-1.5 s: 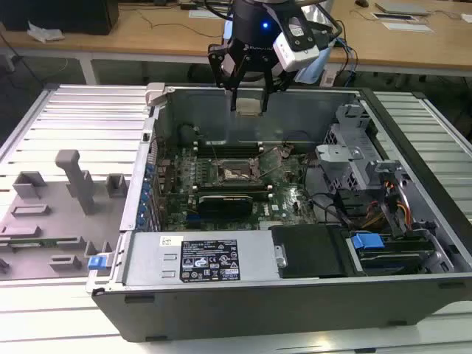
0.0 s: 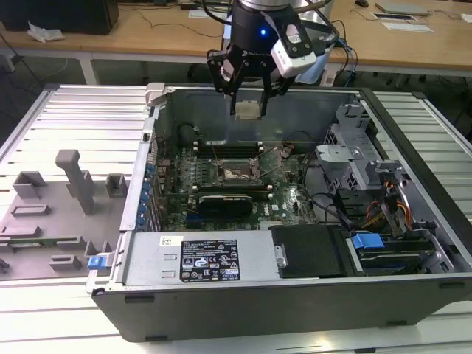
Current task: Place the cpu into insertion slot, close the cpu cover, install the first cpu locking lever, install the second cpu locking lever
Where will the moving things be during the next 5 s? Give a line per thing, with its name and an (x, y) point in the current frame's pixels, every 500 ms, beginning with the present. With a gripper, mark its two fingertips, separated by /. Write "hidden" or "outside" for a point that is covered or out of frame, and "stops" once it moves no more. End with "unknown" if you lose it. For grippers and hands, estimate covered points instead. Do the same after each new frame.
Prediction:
square silver CPU: (248, 111) (246, 115) (245, 118) (244, 122) (243, 126) (243, 130) (242, 134) (242, 138) (242, 140) stops
gripper: (260, 113)/(234, 112) (256, 121)/(232, 120) (256, 123)/(231, 122) (255, 125)/(231, 125) (255, 128)/(230, 128) (254, 133)/(230, 133) (254, 137)/(230, 136) (254, 140)/(230, 138) (254, 143)/(231, 139) (254, 146)/(233, 139) (254, 148)/(234, 140)

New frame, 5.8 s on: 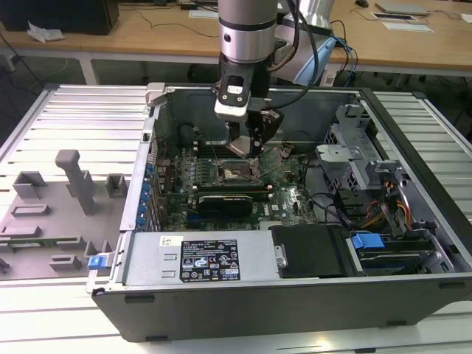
square silver CPU: (241, 146) (241, 147) (241, 148) (241, 149) (242, 150) (242, 152) (243, 153) (245, 154) (244, 157) (243, 159) (243, 162)
gripper: (253, 152)/(236, 141) (252, 155)/(237, 142) (252, 156)/(238, 143) (250, 158)/(240, 144) (249, 160)/(241, 145) (247, 161)/(242, 146) (245, 162)/(243, 147) (247, 163)/(245, 148) (246, 165)/(244, 150) (246, 168)/(242, 152) (245, 171)/(242, 155)

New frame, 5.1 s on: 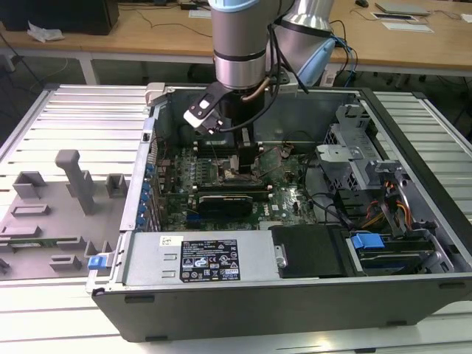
square silver CPU: (243, 162) (243, 162) (242, 163) (242, 163) (242, 163) (241, 163) (239, 163) (237, 165) (237, 167) stops
gripper: (245, 171)/(242, 156) (244, 172)/(242, 156) (244, 171)/(241, 156) (243, 172)/(241, 157) (243, 171)/(241, 156) (242, 172)/(241, 157) (242, 172)/(240, 157) (239, 173)/(238, 158) (239, 175)/(237, 160) stops

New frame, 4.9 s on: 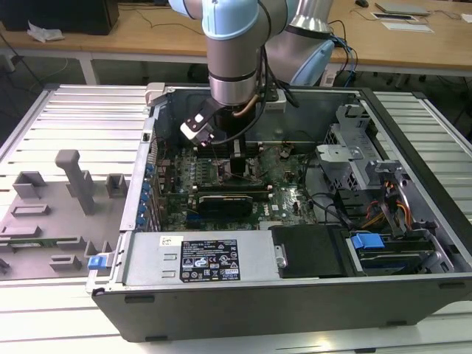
gripper: (238, 178)/(237, 163) (238, 179)/(236, 164) (238, 179)/(236, 164) (238, 179)/(236, 162) (238, 177)/(236, 160) (238, 177)/(237, 160) (238, 172)/(237, 166) (237, 169)/(237, 169) (237, 168)/(237, 168) (238, 163)/(238, 163) (238, 160)/(238, 160)

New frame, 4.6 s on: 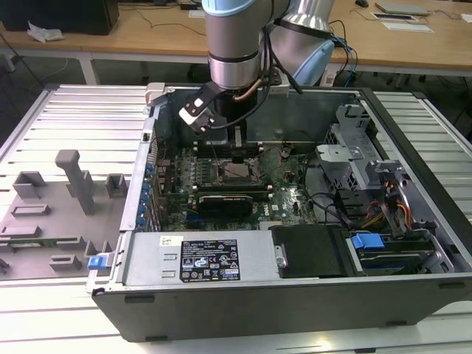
gripper: (238, 162)/(238, 161) (238, 160)/(238, 160) (234, 160)/(234, 160) (240, 160)/(240, 160) (241, 155)/(241, 155) (241, 151)/(241, 151) (241, 151)/(241, 151) (241, 151)/(241, 151) (247, 151)/(247, 151) (259, 151)/(259, 151) (270, 151)/(270, 151)

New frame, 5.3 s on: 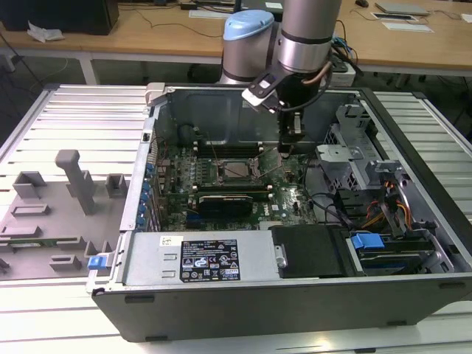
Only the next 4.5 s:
metal CPU socket cover: (268, 162) (268, 162) (268, 162) (268, 162) (268, 162) (267, 162) (266, 161) (263, 160) (259, 158) (256, 158)
gripper: (282, 151)/(282, 151) (289, 151)/(289, 151) (289, 155)/(289, 155) (288, 159)/(288, 159) (288, 160)/(288, 159) (283, 159)/(283, 159) (280, 159)/(280, 159) (277, 158)/(277, 158) (268, 157)/(268, 157) (266, 157)/(266, 156)

